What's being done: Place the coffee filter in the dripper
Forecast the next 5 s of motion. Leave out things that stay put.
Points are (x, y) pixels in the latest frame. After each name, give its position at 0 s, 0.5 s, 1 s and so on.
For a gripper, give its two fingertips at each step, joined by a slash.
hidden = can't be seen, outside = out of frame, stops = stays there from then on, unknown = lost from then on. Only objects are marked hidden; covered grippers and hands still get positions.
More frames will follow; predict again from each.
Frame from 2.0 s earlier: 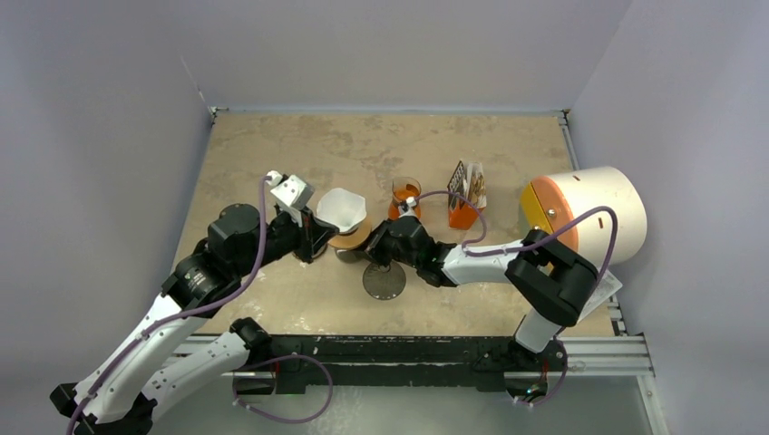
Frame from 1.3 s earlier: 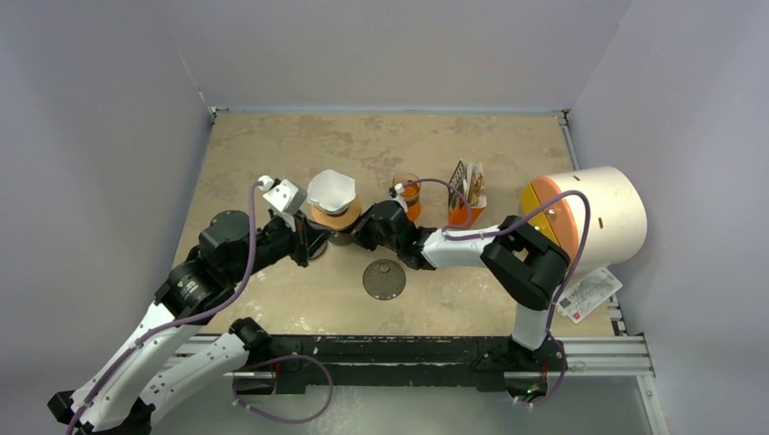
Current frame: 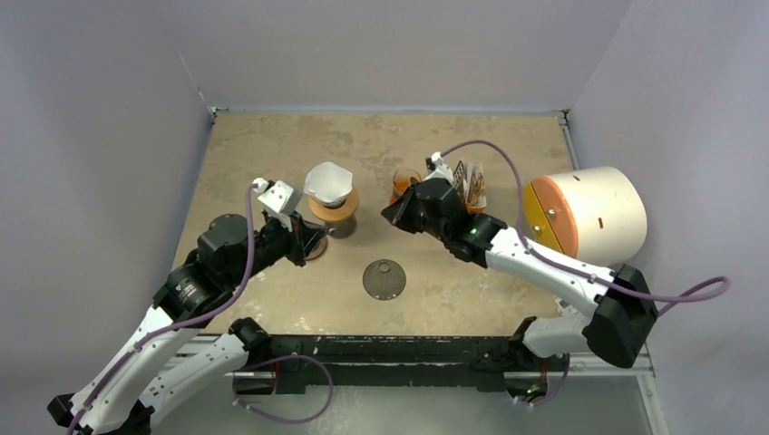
orange glass carafe: (405, 198) (405, 198) (405, 198) (405, 198) (406, 199) (412, 205) (421, 233) (429, 261) (433, 270) stops
robot's left gripper: (327, 227)/(328, 228) (327, 227)/(330, 229) (325, 226)/(330, 229) (324, 225)/(330, 229) (325, 225)/(331, 229) (325, 225)/(331, 229) (319, 224)/(327, 228) (297, 238)/(313, 239) (294, 259)/(316, 256) (289, 254)/(310, 248) (291, 248)/(302, 240)
robot's right gripper: (385, 211)/(385, 211) (396, 178)/(403, 178) (393, 183)/(401, 181) (394, 187)/(402, 184) (396, 189)/(400, 186) (402, 191)/(402, 191) (417, 218)/(417, 218) (418, 257)/(418, 257) (421, 264)/(424, 263) (420, 258)/(433, 252) (423, 253)/(436, 247)

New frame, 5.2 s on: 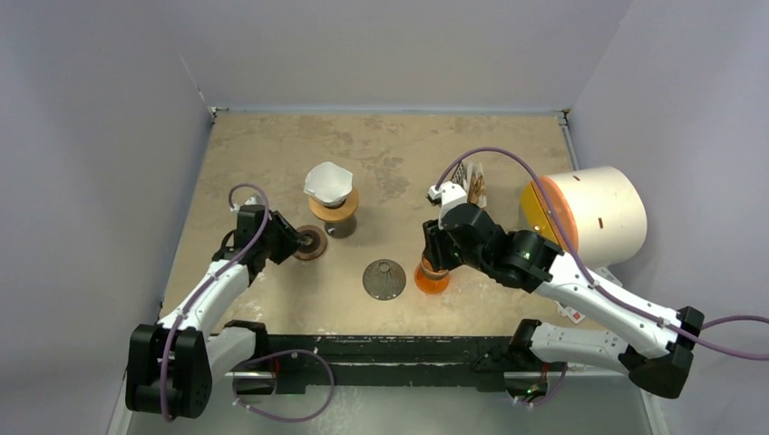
dark wooden ring: (309, 243) (309, 243) (309, 243) (309, 243) (309, 243) (306, 244) (315, 251) (331, 254) (338, 242) (341, 234) (341, 232)
robot's left gripper: (296, 247)/(305, 239) (304, 234)/(310, 228) (305, 234)/(311, 228) (308, 237)/(313, 232) (310, 235)/(311, 234) (305, 238)/(306, 237) (311, 246)/(312, 245) (327, 250)/(328, 249) (333, 233)/(333, 233) (332, 227)/(332, 226) (333, 225)/(333, 225)
robot's right gripper: (425, 252)/(438, 246) (429, 255)/(442, 248) (429, 255)/(442, 248) (429, 256)/(442, 250) (429, 256)/(442, 250) (429, 257)/(442, 250) (421, 255)/(434, 249) (408, 262)/(420, 253) (390, 258)/(403, 248) (366, 227)/(380, 220) (345, 221)/(363, 217)

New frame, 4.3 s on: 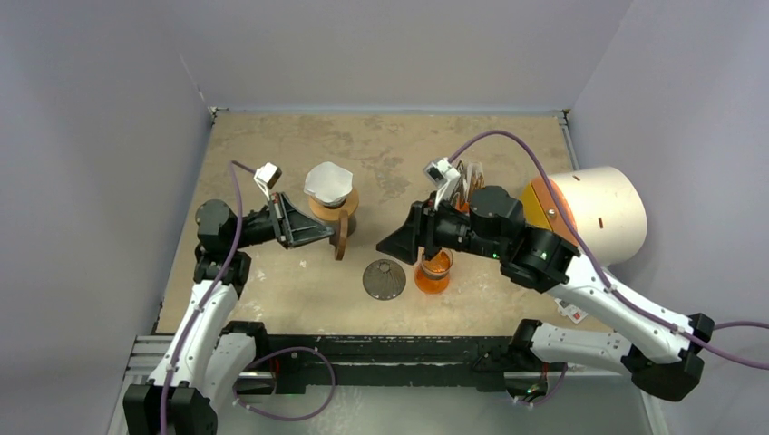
dark wooden ring: (341, 234) (341, 233) (341, 231) (341, 232) (337, 231) (343, 233) (364, 228) (369, 238) (363, 251) (361, 255) (361, 260)
robot's left gripper: (333, 230)/(332, 229) (332, 225)/(332, 225) (333, 225)/(333, 224) (333, 225)/(333, 225) (333, 227)/(333, 227) (332, 228)/(333, 226) (331, 233)/(332, 230) (337, 249)/(337, 244) (340, 263)/(340, 257) stops
robot's right gripper: (378, 244)/(391, 235) (352, 220)/(369, 215) (341, 224)/(361, 221) (337, 224)/(353, 222) (340, 224)/(344, 224) (347, 227)/(349, 226) (376, 223)/(378, 221) (375, 248)/(375, 245) (369, 260)/(369, 257) (367, 266)/(367, 264) (367, 273)/(367, 272)

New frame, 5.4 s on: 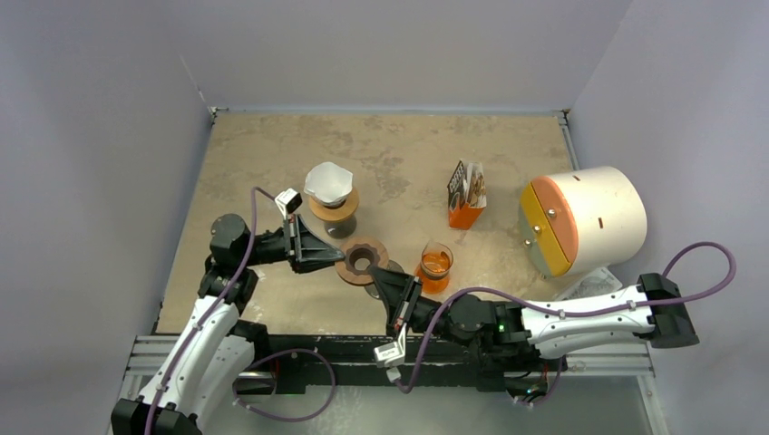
dark wooden ring: (362, 261) (364, 261) (375, 260) (388, 259) (402, 257) (412, 257) (420, 256) (424, 254) (433, 251) stops
robot's left gripper: (344, 257)/(343, 255) (346, 256)/(345, 254) (351, 254)/(351, 253) (366, 251)/(366, 250) (384, 251)/(385, 250) (398, 249)/(399, 249) (403, 248)/(403, 248) (404, 248)/(404, 248) (398, 247)/(404, 245) (382, 258)/(394, 257) (376, 261)/(391, 261)
robot's right gripper: (369, 272)/(368, 271) (380, 279)/(380, 263) (406, 269)/(422, 235) (416, 241)/(439, 225) (422, 244)/(436, 243) (430, 250)/(437, 253) (432, 252)/(433, 253) (435, 252)/(435, 253) (446, 252)/(446, 252) stops

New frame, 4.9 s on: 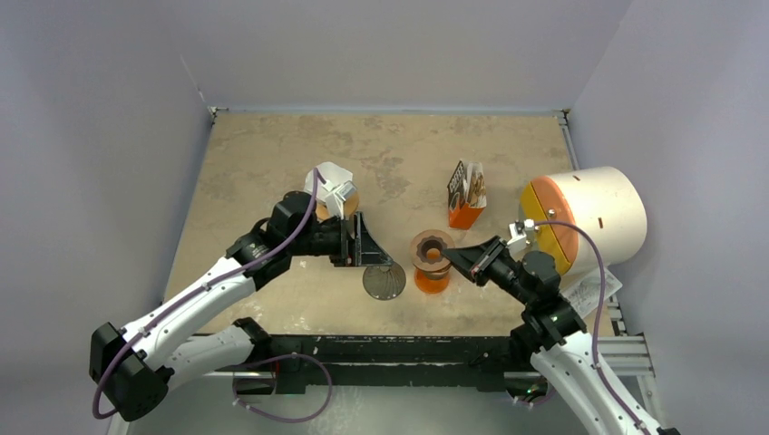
robot's left gripper: (376, 261)/(391, 261) (375, 261)/(391, 261) (375, 261)/(391, 261) (375, 261)/(391, 261) (375, 261)/(391, 260) (375, 261)/(391, 261) (375, 261)/(391, 261) (375, 261)/(390, 261) (357, 271)/(377, 272) (332, 264)/(354, 265) (299, 244)/(324, 251)
robot's right gripper: (443, 252)/(444, 253) (446, 253)/(447, 254) (447, 255)/(447, 256) (447, 254)/(449, 260) (448, 253)/(451, 261) (453, 253)/(456, 261) (459, 252)/(464, 261) (461, 256)/(468, 264) (468, 242)/(480, 247) (444, 225)/(459, 222) (392, 247)/(408, 236)

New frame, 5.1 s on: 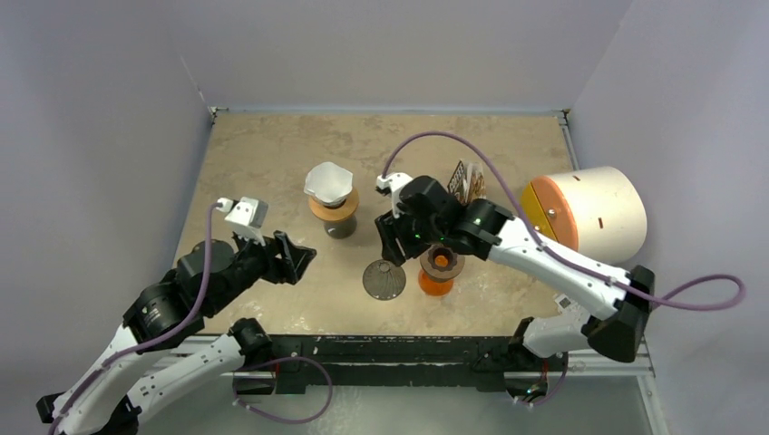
ribbed smoky glass dripper cone: (383, 279) (383, 279) (383, 279) (383, 279) (377, 270) (375, 269) (372, 266) (368, 263) (369, 265) stops
robot's left gripper: (290, 242)/(314, 250) (283, 244)/(309, 253) (280, 243)/(306, 252) (277, 244)/(304, 252) (287, 252)/(312, 258) (323, 269)/(343, 268) (357, 264)/(366, 258) (366, 254)/(366, 253) (367, 256)/(367, 256) (378, 265)/(379, 266) (364, 280)/(365, 283)
robot's right gripper: (384, 255)/(401, 242) (376, 273)/(393, 259) (376, 275)/(391, 263) (380, 270)/(389, 263) (378, 265)/(387, 258) (387, 258)/(396, 252) (385, 253)/(394, 247) (386, 253)/(394, 247) (385, 258)/(398, 249) (386, 248)/(410, 235) (390, 231)/(416, 222)

